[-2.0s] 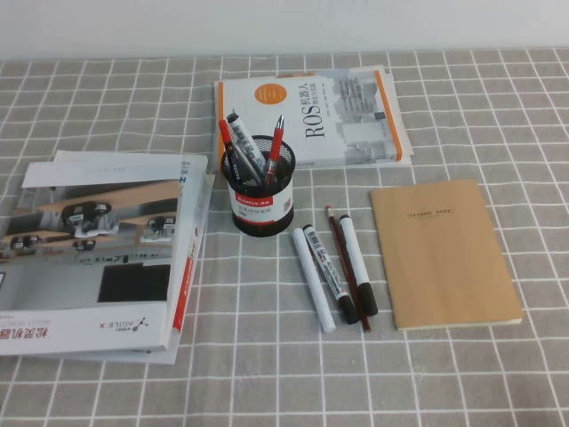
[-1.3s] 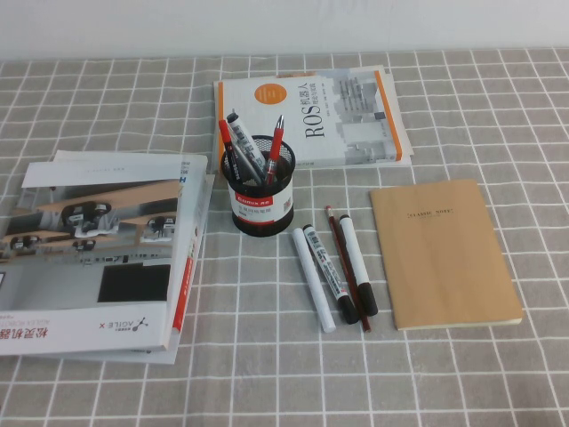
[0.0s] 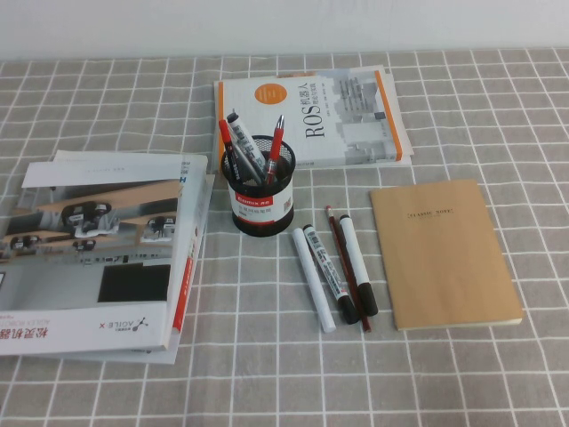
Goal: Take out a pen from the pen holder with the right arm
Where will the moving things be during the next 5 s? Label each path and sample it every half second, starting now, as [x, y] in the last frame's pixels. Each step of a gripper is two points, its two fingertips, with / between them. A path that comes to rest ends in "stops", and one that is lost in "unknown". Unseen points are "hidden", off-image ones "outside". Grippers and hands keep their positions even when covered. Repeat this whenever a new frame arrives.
black robot gripper: outside outside [372, 251]/[375, 226] [327, 206]/[332, 174] [276, 155]/[284, 116] [268, 144]/[275, 104] [270, 144]/[278, 105] [272, 149]/[281, 111] [274, 149]/[281, 122] [276, 145]/[280, 133] [276, 144]/[280, 133]

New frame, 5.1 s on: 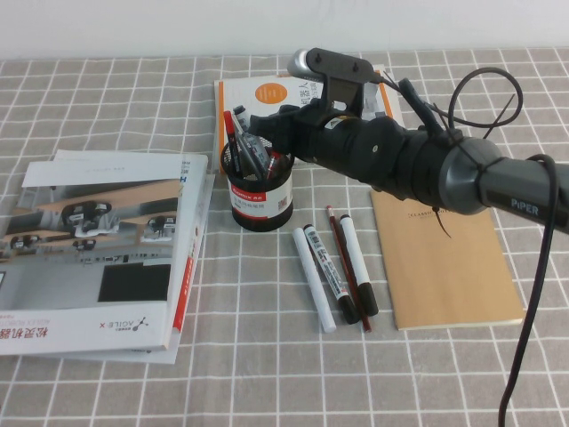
red gel pen: [270, 166] [270, 165] [270, 165] [266, 159] [263, 136] [296, 144] [376, 240] [375, 250] [375, 259] [376, 269] [379, 273]
black robot gripper: [276, 144]/[280, 133] [276, 142]/[280, 131] [275, 142]/[280, 130] [272, 130]/[276, 119] [267, 93]/[272, 84] [285, 98]/[294, 93] [353, 184]/[370, 182] [355, 198]/[371, 195] [356, 211]/[372, 209] [354, 223]/[375, 220] [342, 193]/[371, 190]

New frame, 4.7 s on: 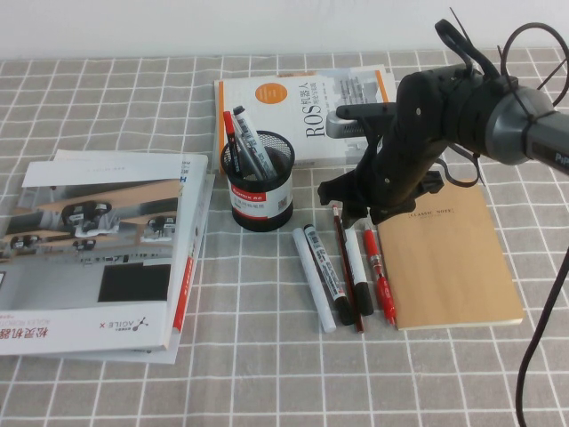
black robot gripper: [348, 223]/[379, 221] [339, 173]/[366, 170] [459, 271]/[487, 265] [487, 343]/[511, 336] outside outside outside outside outside outside outside

